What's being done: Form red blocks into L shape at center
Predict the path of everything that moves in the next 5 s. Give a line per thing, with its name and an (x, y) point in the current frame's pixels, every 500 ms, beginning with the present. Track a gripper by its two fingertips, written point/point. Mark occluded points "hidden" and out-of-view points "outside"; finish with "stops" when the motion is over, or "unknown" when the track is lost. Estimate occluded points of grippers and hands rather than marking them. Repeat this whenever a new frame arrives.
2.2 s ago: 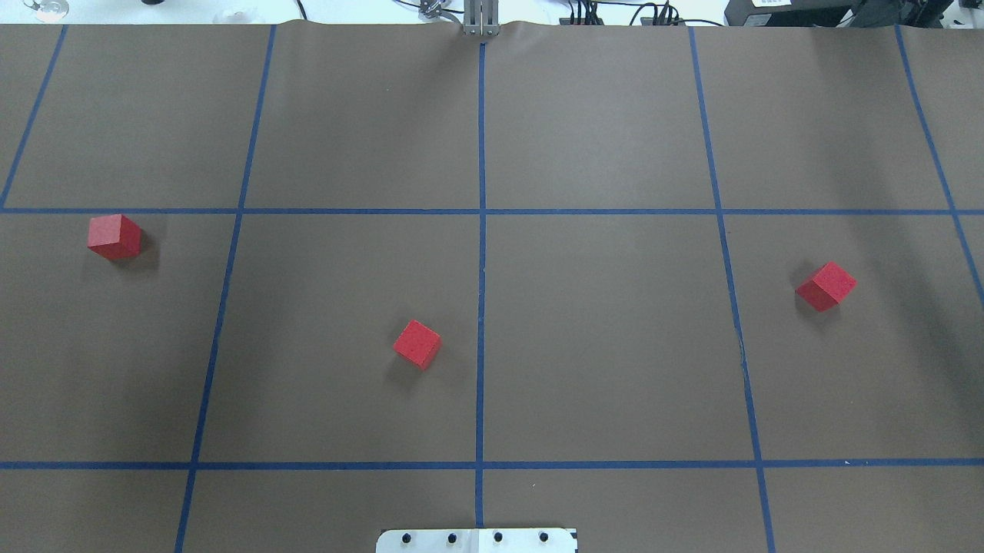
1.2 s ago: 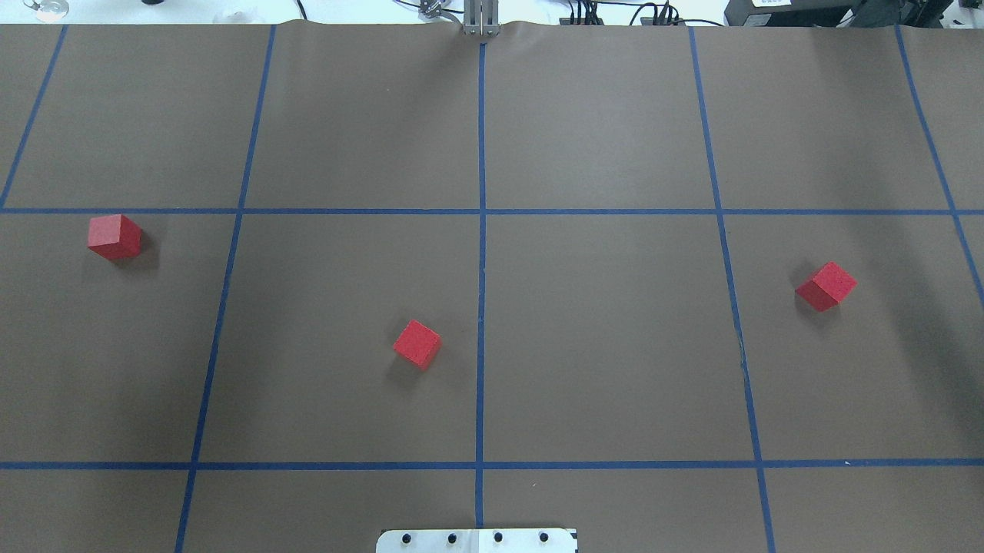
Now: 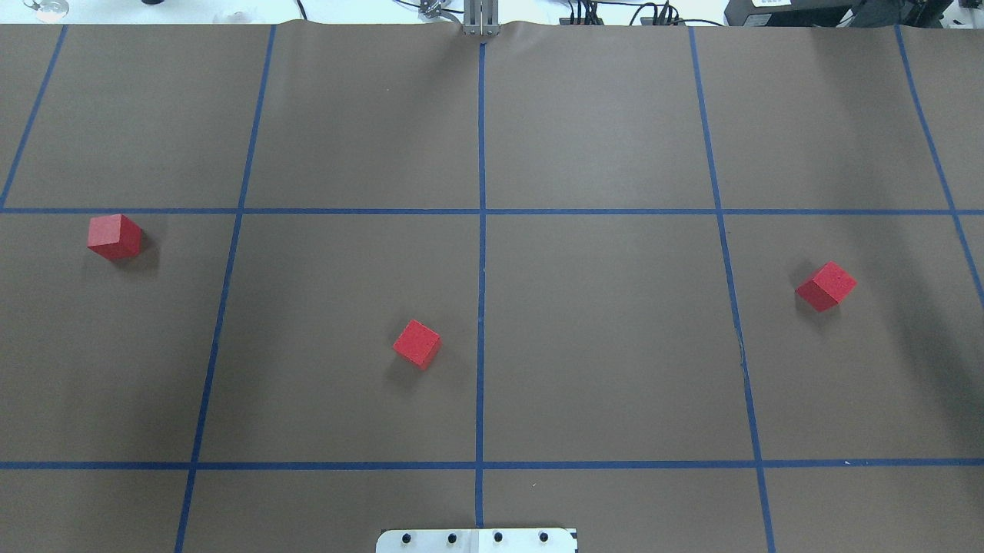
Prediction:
red cube: (826, 287) (826, 287) (826, 287) (826, 287) (825, 287) (825, 287) (823, 286) (820, 285) (817, 283) (737, 280) (630, 276)
robot's right gripper: outside (945, 210)/outside (891, 237)/(938, 224) (845, 260)/(890, 237) (827, 273)/(870, 247) (819, 288)/(858, 260) (824, 295)/(857, 264) (824, 297)/(853, 267) (820, 293)/(839, 274) (763, 258)/(789, 246) (625, 269)/(656, 264)

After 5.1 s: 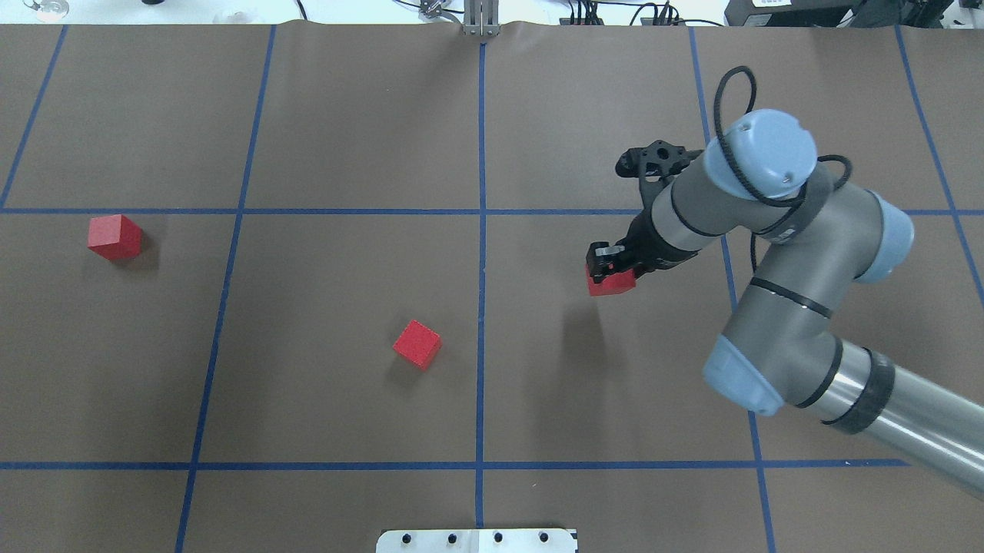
red cube: (610, 275) (551, 299) (496, 323) (486, 338) (480, 341) stops
robot's left gripper: outside outside outside outside outside outside outside/(55, 229) (204, 294)/(254, 254) (334, 349)/(370, 296) (386, 362)/(418, 310) (395, 380)/(427, 328)
robot's right gripper: (600, 276)/(632, 272) (517, 299)/(551, 298) (481, 323)/(515, 325) (471, 338)/(505, 340) (466, 343)/(499, 344) (455, 340)/(508, 341) (495, 295)/(558, 298) (626, 234)/(687, 235) (672, 229)/(732, 227) stops

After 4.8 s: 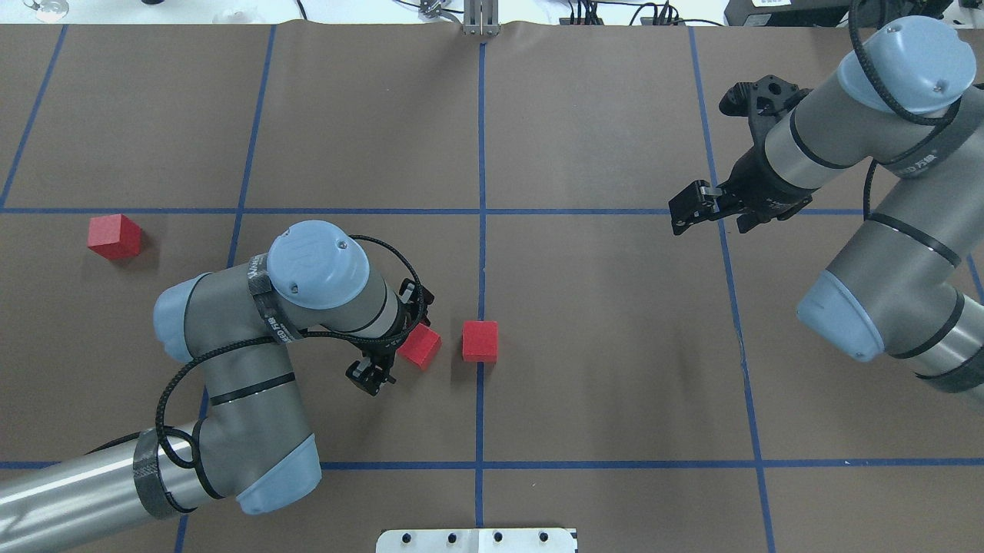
red cube: (418, 346) (419, 346) (419, 346) (421, 345) (420, 329) (422, 298) (449, 283) (471, 289) (475, 303) stops
robot's left gripper: (392, 375)/(424, 323) (397, 378)/(430, 326) (396, 365)/(429, 314) (399, 361)/(431, 314) (407, 346)/(427, 317) (396, 301)/(423, 278) (446, 276)/(478, 265) (455, 283)/(489, 280) (461, 302)/(495, 302) stops

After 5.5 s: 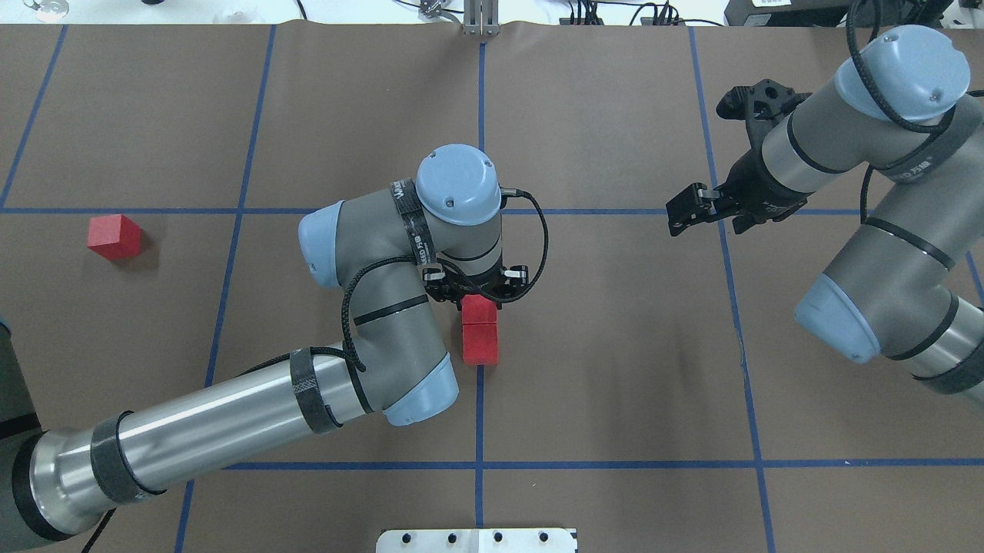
red cube: (115, 237) (115, 237) (115, 237) (115, 237) (115, 237) (115, 237) (116, 237) (116, 238) (118, 238) (159, 209) (230, 218)
robot's left gripper: (463, 304)/(498, 304) (455, 302)/(505, 302) (383, 274)/(443, 271) (151, 246)/(213, 251) (53, 223)/(117, 219) (64, 208)/(122, 197) (76, 219)/(131, 208) (87, 230)/(141, 221) (100, 235)/(134, 229) (127, 213)/(160, 204) (223, 229)/(245, 203)

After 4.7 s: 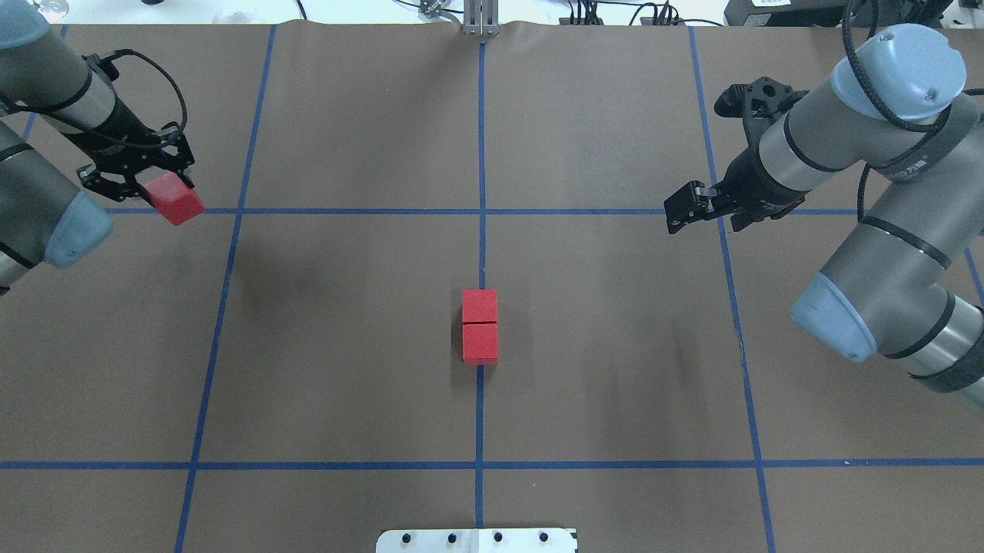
red cube: (174, 198) (261, 229) (349, 261) (423, 291) (439, 309) stops
robot's left gripper: (155, 204)/(187, 189) (262, 247)/(278, 218) (360, 279)/(361, 248) (420, 308)/(417, 278) (434, 327)/(432, 296) (435, 327)/(433, 296) stops

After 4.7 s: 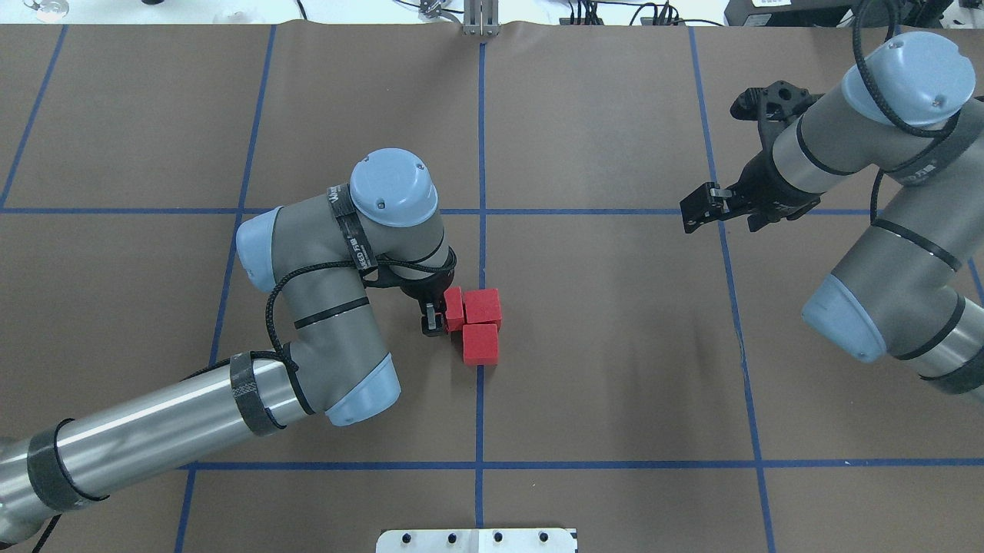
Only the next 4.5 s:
robot's left gripper: (442, 326)/(440, 296) (442, 327)/(440, 296) (443, 335)/(440, 282) (385, 335)/(407, 279) (169, 298)/(231, 264) outside/(38, 211) outside outside stops
robot's right gripper: (688, 228)/(748, 226) (688, 228)/(748, 226) (689, 227)/(748, 225) (719, 200)/(778, 198) (822, 150)/(881, 148) (946, 141)/outside outside outside outside outside

